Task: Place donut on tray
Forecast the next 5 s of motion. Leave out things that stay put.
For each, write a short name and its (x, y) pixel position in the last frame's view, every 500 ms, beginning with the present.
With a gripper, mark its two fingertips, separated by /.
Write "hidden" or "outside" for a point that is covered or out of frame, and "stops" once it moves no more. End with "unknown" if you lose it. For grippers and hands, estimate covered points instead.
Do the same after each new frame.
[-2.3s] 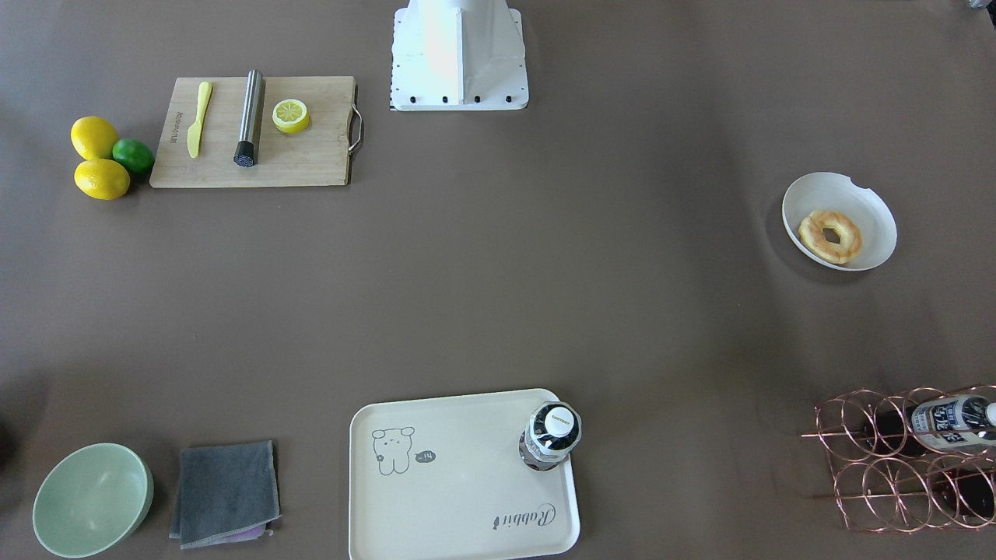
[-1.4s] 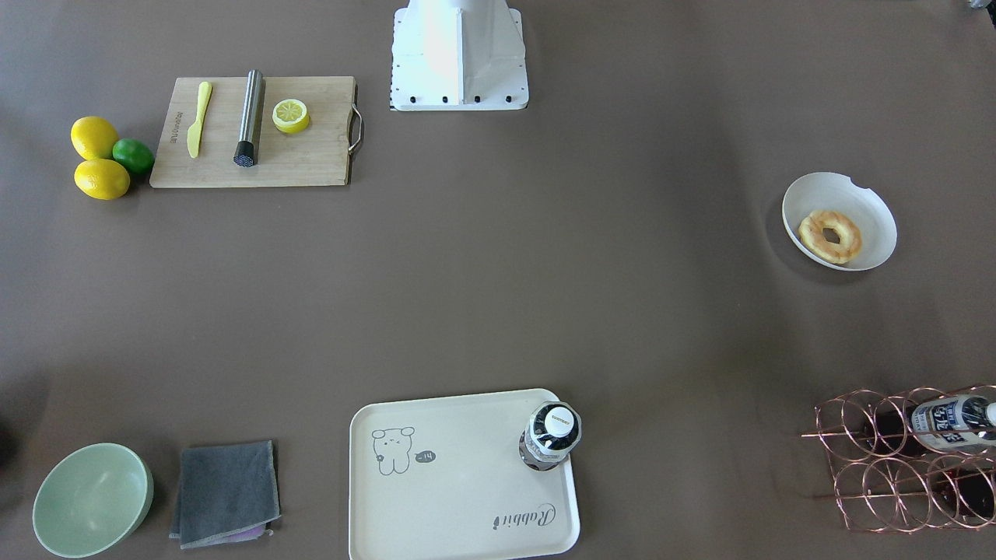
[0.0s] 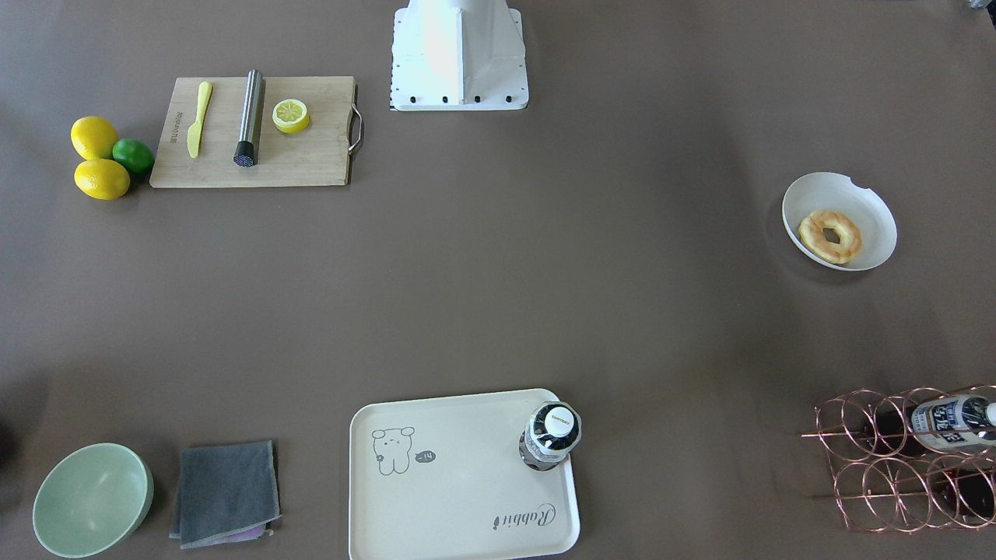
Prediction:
white plate: (839, 221) (839, 221) (839, 221) (839, 221) (839, 221) (839, 221) (839, 221) (839, 221) (830, 222) (816, 225) (803, 227)
golden ring donut: (829, 236) (829, 236) (829, 236) (829, 236) (829, 236) (829, 236) (829, 236) (829, 236) (821, 238) (809, 241) (796, 244)
robot's left gripper: outside outside outside outside/(983, 207) (956, 259)/(908, 246) (915, 250)/(875, 234) (910, 244)/(876, 230) (899, 242)/(883, 235) (896, 240)/(883, 236) (881, 234)/(880, 234) (861, 237)/(860, 237)

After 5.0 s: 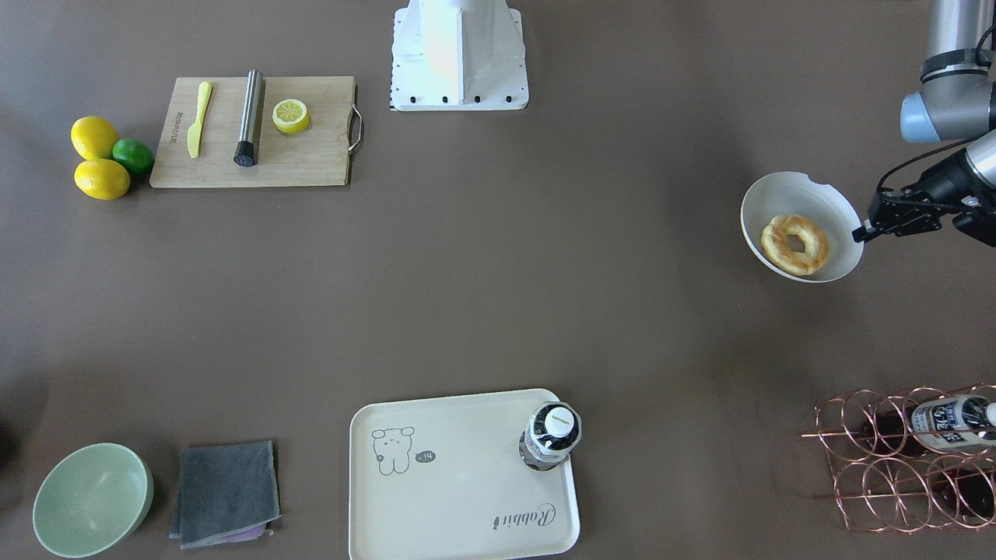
white plate: (801, 227) (710, 244) (582, 238) (451, 229) (371, 213) (320, 215) (308, 215) stops
golden ring donut: (795, 244) (705, 264) (585, 258) (461, 249) (382, 232) (330, 233) (317, 231) stops
robot's left gripper: (857, 238)/(856, 238) (769, 251)/(768, 251) (642, 250)/(641, 250) (517, 225)/(516, 225) (440, 204)/(438, 204) (387, 207)/(386, 207) (378, 204)/(377, 204) stops
robot's right gripper: outside outside (73, 246)/(22, 252) (153, 248)/(107, 255) (183, 244)/(138, 247) (224, 221)/(180, 225) (241, 205)/(197, 210) (244, 205)/(217, 206) (253, 203)/(231, 204) (255, 203)/(247, 203) (256, 201)/(254, 201)

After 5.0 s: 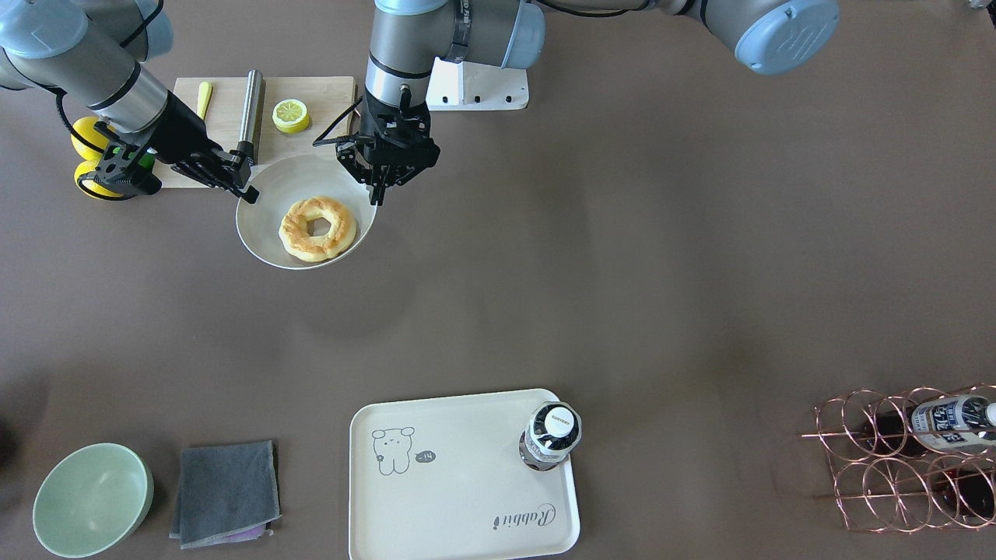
white plate: (307, 213) (309, 211) (309, 213) (316, 268) (331, 329) (379, 416) (418, 479) (434, 478) (444, 478) stops
golden ring donut: (317, 229) (322, 229) (324, 231) (327, 289) (338, 352) (380, 441) (415, 505) (431, 505) (440, 504) stops
robot's left gripper: (378, 201)/(376, 201) (392, 197)/(381, 196) (447, 185)/(400, 178) (538, 177)/(484, 165) (624, 193)/(570, 181) (703, 209)/(650, 194) (724, 209)/(671, 194) (726, 209)/(673, 195) (724, 209)/(672, 194) (743, 207)/(691, 194) (863, 215)/(809, 199)
robot's right gripper: (256, 200)/(254, 200) (257, 195)/(255, 195) (258, 191)/(256, 191) (260, 209)/(258, 208) (296, 294)/(295, 292) (363, 381)/(362, 379) (397, 422)/(396, 420) (416, 421)/(413, 417) (419, 405)/(398, 385) (351, 371)/(313, 341) (167, 308)/(118, 287)

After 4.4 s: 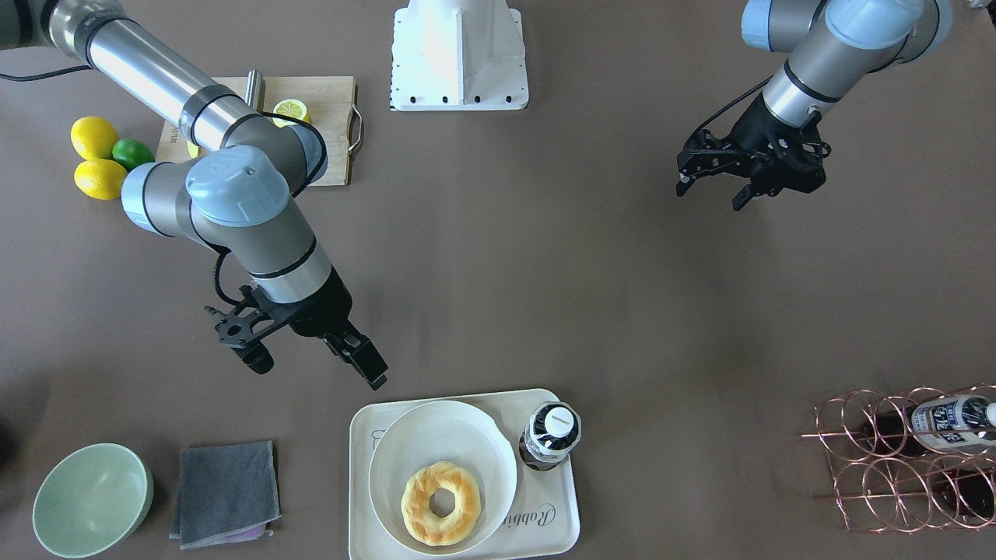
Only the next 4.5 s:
robot's left gripper: (733, 207)/(681, 193) (819, 213)/(766, 198) (974, 222)/(917, 206) outside outside outside stops
robot's right gripper: (380, 386)/(344, 354) (227, 323)/(181, 300) (18, 273)/outside outside outside outside stops

